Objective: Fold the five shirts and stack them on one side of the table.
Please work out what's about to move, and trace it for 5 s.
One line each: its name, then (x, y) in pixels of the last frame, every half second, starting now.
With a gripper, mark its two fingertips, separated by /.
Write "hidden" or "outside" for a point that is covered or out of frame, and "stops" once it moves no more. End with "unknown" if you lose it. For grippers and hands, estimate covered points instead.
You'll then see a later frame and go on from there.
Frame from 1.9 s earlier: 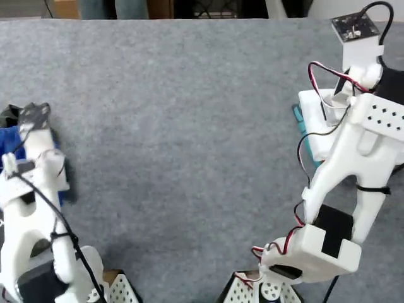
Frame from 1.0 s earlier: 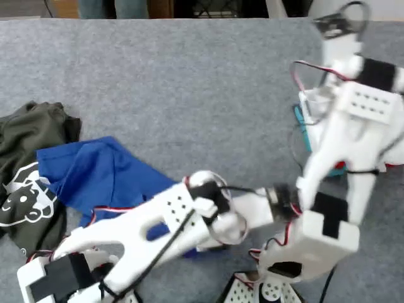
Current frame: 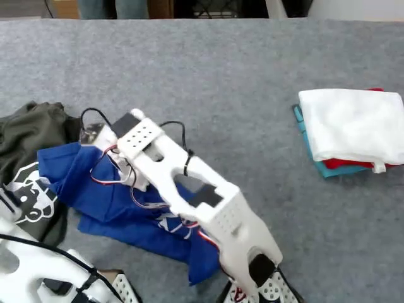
blue printed T-shirt: (144, 206) (161, 191) (194, 169) (199, 168) (196, 168) (193, 171) (190, 174) (190, 176) (198, 172) (204, 168) (199, 169)
left gripper: (25, 211)/(8, 218) (54, 175)/(30, 189) (109, 155)/(79, 161) (136, 125)/(112, 129) (133, 140)/(122, 142) (120, 154)/(110, 155) (102, 167)/(84, 169) (93, 174)/(68, 177) (120, 160)/(95, 164) (142, 148)/(120, 152) (135, 149)/(130, 149)
right gripper: (117, 172)/(131, 161) (178, 140)/(183, 137) (264, 131)/(269, 129) (263, 131)/(268, 129) (261, 105)/(275, 102) (235, 102)/(249, 99) (191, 114)/(200, 110) (162, 121)/(167, 118) (188, 109)/(193, 107) (208, 101)/(215, 98) (203, 113)/(215, 108)

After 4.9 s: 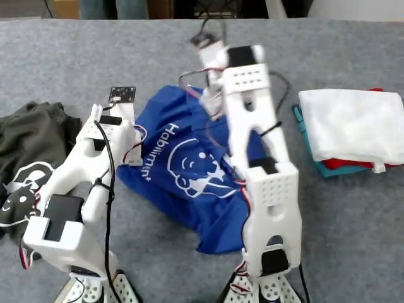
blue printed T-shirt: (201, 167) (191, 174) (179, 183) stops
left gripper: (138, 146)/(133, 146) (120, 161)/(115, 161) (92, 180)/(87, 181) (88, 193)/(83, 193) (98, 202)/(76, 199) (109, 147)/(88, 157) (120, 111)/(100, 129) (125, 109)/(106, 126) (128, 111)/(109, 126) (129, 119)/(116, 131) (120, 118)/(116, 122)
right gripper: (208, 106)/(222, 101) (182, 139)/(187, 136) (217, 119)/(222, 117) (266, 131)/(271, 129) (278, 119)/(288, 117) (260, 106)/(274, 101) (251, 102)/(267, 95) stops

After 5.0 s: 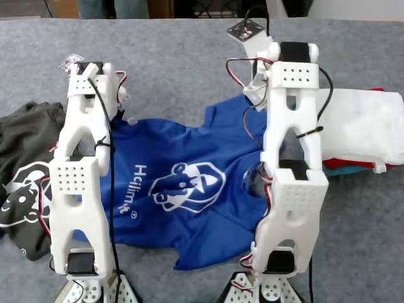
blue printed T-shirt: (181, 182) (175, 180) (172, 179) (171, 179) (162, 184) (158, 184) (158, 184) (158, 184) (159, 183) (167, 174) (186, 150)
left gripper: (120, 118)/(116, 122) (99, 116)/(95, 120) (86, 115)/(81, 119) (85, 114)/(81, 118) (72, 116)/(68, 120) (67, 117)/(62, 121) (67, 117)/(62, 121) (67, 117)/(62, 121) (72, 113)/(67, 117) (85, 97)/(81, 101) (58, 100)/(51, 102)
right gripper: (251, 102)/(266, 96) (239, 96)/(255, 92) (213, 100)/(230, 96) (211, 106)/(228, 102) (218, 151)/(232, 146) (212, 110)/(227, 105) (206, 109)/(221, 103) (204, 108)/(217, 103) (214, 105)/(219, 103) (233, 82)/(239, 81) (287, 49)/(297, 48)

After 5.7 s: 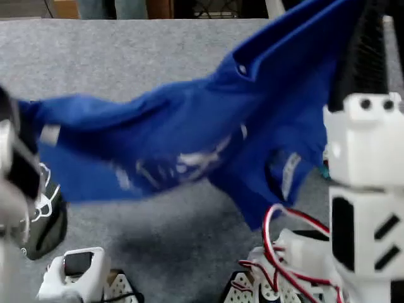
blue printed T-shirt: (211, 117) (202, 148) (198, 134) (193, 120) (195, 141) (196, 148) (194, 152) (193, 156) (191, 157) stops
left gripper: (19, 104)/(9, 104) (16, 104)/(6, 104) (50, 95)/(43, 96) (85, 85)/(79, 88) (107, 127)/(102, 127) (104, 146)/(99, 146) (102, 156)/(97, 155) (101, 165)/(96, 164) (97, 173)/(90, 171) (81, 163)/(67, 163) (102, 131)/(84, 138)
right gripper: (363, 3)/(377, 3) (350, 0)/(366, 0) (307, 10)/(319, 9) (264, 20)/(271, 19) (249, 85)/(255, 83) (262, 130)/(268, 128) (265, 158)/(271, 156) (265, 184)/(271, 182) (264, 183)/(272, 180) (261, 175)/(276, 170) (246, 126)/(261, 122)

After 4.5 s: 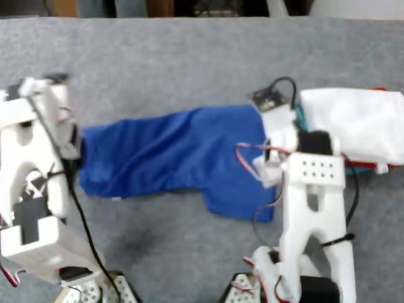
left gripper: (81, 163)/(67, 163) (102, 131)/(84, 138) (99, 123)/(86, 130) (91, 119)/(82, 127) (89, 113)/(77, 125) (97, 126)/(89, 132) (102, 129)/(95, 135) (107, 133)/(100, 137) (109, 135)/(102, 139) (109, 143)/(102, 146) (109, 155)/(102, 158)
right gripper: (261, 175)/(276, 170) (246, 126)/(261, 122) (252, 113)/(261, 110) (259, 108)/(265, 107) (257, 103)/(267, 102) (262, 115)/(268, 114) (261, 127)/(267, 125) (260, 139)/(266, 137) (260, 144)/(265, 142) (251, 142)/(256, 140) (250, 166)/(255, 163)

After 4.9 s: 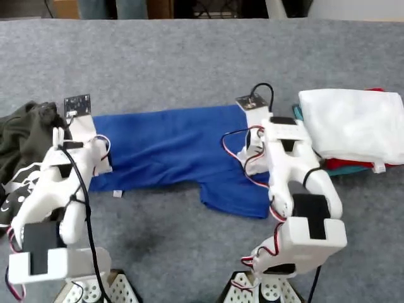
blue printed T-shirt: (188, 155) (188, 155) (188, 155) (188, 155) (187, 154) (182, 148) (179, 146) (178, 145) stops
left gripper: (110, 158)/(103, 161) (105, 146)/(98, 148) (103, 141)/(96, 143) (107, 150)/(100, 153) stops
right gripper: (251, 163)/(257, 161) (243, 175)/(249, 170) (221, 202)/(234, 191) (221, 215)/(234, 201) (227, 202)/(232, 198) (225, 165)/(229, 161) (221, 144)/(226, 140) (217, 127)/(222, 123) (213, 110)/(218, 106) (207, 120)/(214, 114) (201, 129)/(209, 123)

